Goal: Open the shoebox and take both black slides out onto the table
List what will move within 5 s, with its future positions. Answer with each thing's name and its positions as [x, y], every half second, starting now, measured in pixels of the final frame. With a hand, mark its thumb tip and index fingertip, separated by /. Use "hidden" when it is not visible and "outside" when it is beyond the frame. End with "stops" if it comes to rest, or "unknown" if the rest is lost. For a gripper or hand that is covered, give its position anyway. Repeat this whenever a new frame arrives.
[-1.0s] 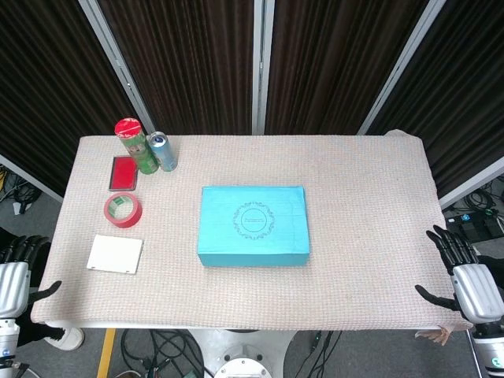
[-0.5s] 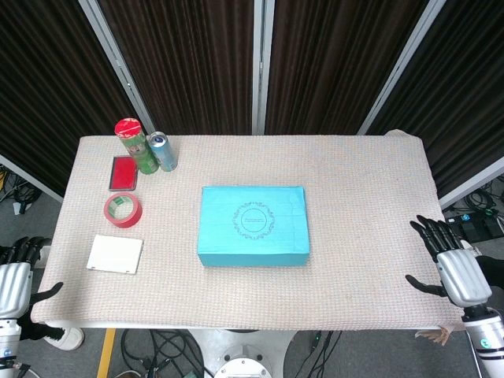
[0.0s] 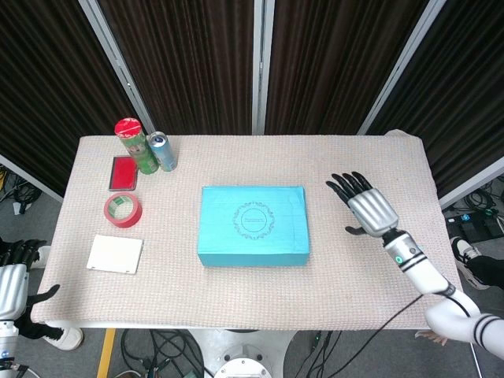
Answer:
turquoise shoebox: [253, 226] [253, 226] [243, 228] [253, 228] [255, 210] [253, 191] [253, 196] [254, 197] [254, 197] [255, 205] [255, 205]
black slide sandal: hidden hidden hidden [258, 237] [261, 236] [262, 235] [262, 235] [262, 235] [261, 235] [267, 228] [319, 189]
left robot hand: [60, 285]/[46, 241] [62, 288]/[50, 244] [65, 287]/[53, 243] [65, 287]/[53, 243] [65, 288]/[53, 243] [63, 289]/[51, 245] [64, 290]/[52, 246] [63, 293]/[51, 249] [65, 295]/[53, 250] [66, 294]/[55, 250] [66, 287]/[57, 243]
right robot hand: [346, 228]/[326, 182] [309, 215]/[286, 176] [300, 217]/[276, 194] [308, 208]/[280, 185] [302, 189]/[306, 163] [304, 160]/[328, 118] [290, 220]/[278, 178] [280, 236]/[256, 201] [266, 240]/[239, 207] [263, 235]/[245, 213] [319, 195]/[306, 165]

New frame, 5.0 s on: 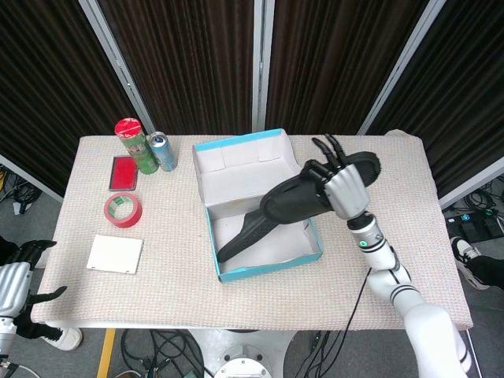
black slide sandal: [319, 189] [347, 195] [342, 186] stops
black slide sandal: [254, 228] [254, 228] [254, 228] [254, 228] [254, 228] [254, 228] [255, 227] [257, 228] [262, 226] [253, 206] [141, 190]
left robot hand: [66, 287]/[57, 243] [73, 281]/[65, 236] [98, 261]/[98, 215] [175, 241]/[187, 197] [232, 251]/[252, 210] [232, 247]/[250, 208] [232, 249]/[249, 210] [234, 255]/[246, 223] [236, 250]/[249, 220] [217, 235]/[232, 201] [115, 229]/[119, 193]
right robot hand: [319, 195]/[306, 165] [362, 203]/[352, 172] [364, 210]/[363, 160] [386, 200]/[393, 141] [401, 203]/[411, 143] [405, 204]/[417, 145] [410, 206]/[426, 146] [411, 207]/[428, 148] [412, 206]/[429, 147] [409, 206]/[425, 147] [406, 210]/[421, 150]

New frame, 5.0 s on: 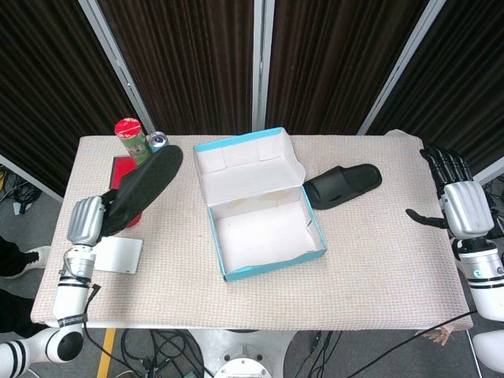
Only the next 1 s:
black slide sandal: [141, 190] [135, 215] [165, 238]
left robot hand: [115, 229]/[119, 193] [113, 250]/[116, 216] [142, 257]/[146, 206]
right robot hand: [406, 210]/[421, 150] [408, 213]/[423, 154] [415, 221]/[432, 163]

